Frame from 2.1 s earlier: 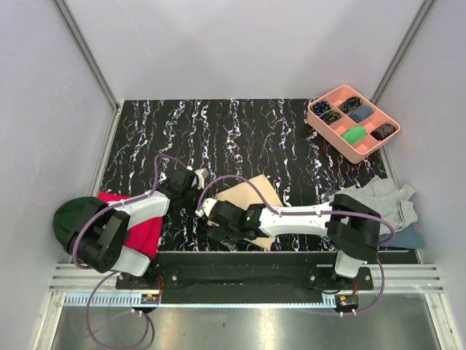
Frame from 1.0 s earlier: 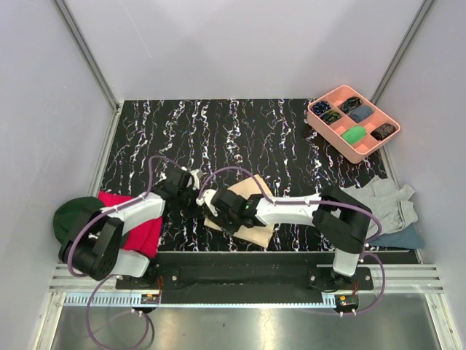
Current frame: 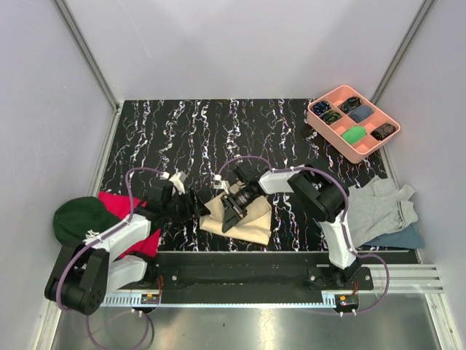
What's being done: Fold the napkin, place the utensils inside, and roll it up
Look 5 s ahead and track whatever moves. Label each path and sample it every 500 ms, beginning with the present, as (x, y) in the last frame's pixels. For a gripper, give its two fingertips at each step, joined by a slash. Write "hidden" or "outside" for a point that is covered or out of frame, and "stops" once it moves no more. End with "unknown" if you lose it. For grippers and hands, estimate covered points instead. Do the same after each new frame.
robot's left gripper: (196, 214)/(209, 212) (206, 215)/(212, 214) (209, 215)/(209, 215) (209, 216)/(209, 216) (209, 216)/(209, 216) (204, 215)/(211, 213) (193, 212)/(203, 209) (198, 215)/(209, 211) (206, 213)/(213, 210) (212, 212)/(212, 212) (211, 214)/(211, 214)
robot's right gripper: (224, 231)/(225, 231) (226, 230)/(227, 230) (226, 228)/(228, 228) (227, 211)/(235, 203) (229, 233)/(235, 214) (228, 228)/(229, 224) (226, 229)/(228, 226) (227, 228)/(228, 227) (227, 229)/(228, 229) (227, 227)/(230, 227) (228, 215)/(238, 200)

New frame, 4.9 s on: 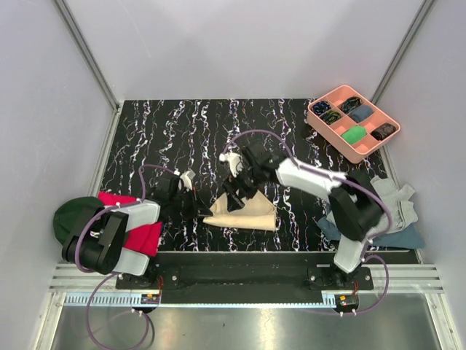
beige cloth napkin: (242, 212) (240, 211) (241, 214) (239, 221) (238, 222) (239, 220) (240, 218) (240, 216) (239, 217) stops
robot's left gripper: (212, 214)/(212, 214) (210, 216)/(210, 216) (208, 216)/(211, 215) (195, 213)/(207, 208) (199, 210)/(207, 207) (204, 213)/(209, 211) (208, 217)/(208, 217) (209, 216)/(210, 216) (210, 215)/(210, 215) (208, 215)/(211, 213) (198, 207)/(206, 204)
robot's right gripper: (228, 211)/(238, 199) (229, 231)/(236, 213) (230, 225)/(232, 220) (225, 227)/(227, 224) (224, 231)/(225, 229) (226, 230)/(227, 229) (226, 228)/(230, 225) (233, 218)/(240, 206) (232, 227)/(238, 213) (233, 225)/(235, 219) (229, 225)/(230, 222)

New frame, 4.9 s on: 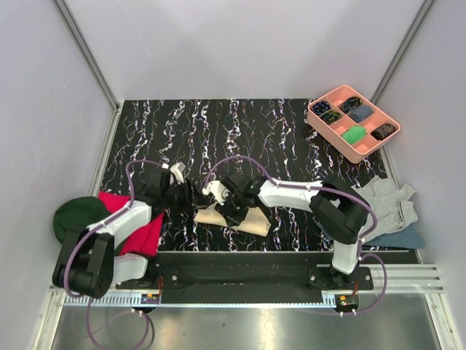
robot's left gripper: (200, 206)/(208, 203) (199, 210)/(206, 208) (202, 213)/(207, 212) (205, 215)/(206, 215) (206, 214)/(207, 214) (207, 214)/(207, 214) (206, 214)/(208, 213) (199, 206)/(208, 203) (199, 212)/(207, 209) (204, 214)/(205, 214) (205, 214)/(205, 214)
robot's right gripper: (230, 225)/(231, 221) (228, 228)/(230, 227) (229, 227)/(231, 227) (228, 224)/(234, 221) (226, 218)/(233, 206) (227, 231)/(232, 217) (230, 226)/(232, 219) (226, 226)/(228, 224) (226, 229)/(227, 228) (226, 227)/(228, 227) (228, 214)/(234, 208)

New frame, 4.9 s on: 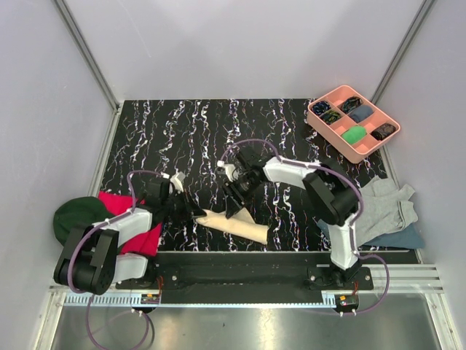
robot's left gripper: (205, 214)/(205, 214) (206, 213)/(207, 213) (206, 213)/(206, 213) (197, 208)/(206, 205) (196, 208)/(204, 206) (201, 216)/(205, 214) (204, 216)/(204, 216) (205, 214)/(205, 214) (205, 214)/(205, 214) (200, 212)/(206, 209) (198, 211)/(204, 208)
robot's right gripper: (227, 217)/(233, 213) (221, 230)/(227, 216) (225, 230)/(228, 220) (224, 228)/(225, 224) (223, 232)/(224, 231) (224, 231)/(225, 230) (223, 225)/(227, 223) (222, 223)/(229, 211) (225, 233)/(230, 222) (225, 230)/(228, 225) (224, 233)/(225, 231)

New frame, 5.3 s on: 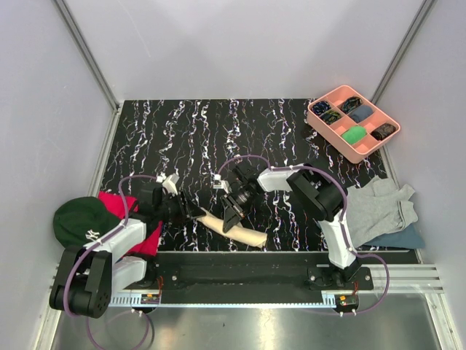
beige cloth napkin: (232, 229) (232, 228) (232, 228) (232, 228) (232, 227) (233, 227) (233, 227) (234, 223) (235, 212) stops
robot's left gripper: (200, 215)/(205, 212) (204, 213)/(204, 213) (203, 214)/(203, 214) (204, 213)/(204, 213) (203, 213)/(204, 212) (200, 208)/(207, 205) (202, 209)/(208, 206) (206, 210)/(206, 210) (208, 209)/(208, 209) (210, 201)/(210, 201) (210, 197)/(210, 197)
robot's right gripper: (224, 231)/(225, 231) (224, 231)/(225, 230) (221, 215)/(229, 205) (223, 238)/(231, 217) (227, 230)/(231, 223) (227, 231)/(229, 228) (226, 229)/(228, 228) (224, 228)/(229, 226) (229, 209)/(240, 197) (228, 220)/(236, 200) (233, 224)/(240, 207)

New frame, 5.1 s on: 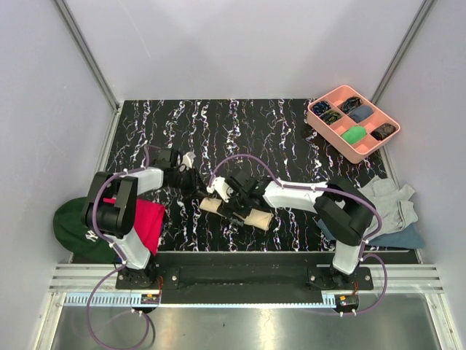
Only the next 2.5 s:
beige cloth napkin: (236, 214) (240, 206) (257, 184) (259, 174) stops
robot's left gripper: (209, 197)/(212, 195) (195, 178)/(204, 172) (182, 159)/(191, 155) (179, 159)/(189, 155) (174, 157)/(186, 155) (151, 158)/(173, 158)
robot's right gripper: (233, 222)/(240, 207) (238, 210)/(244, 203) (253, 185)/(262, 183) (249, 176)/(264, 171) (251, 163)/(269, 156) (275, 156)/(298, 152)

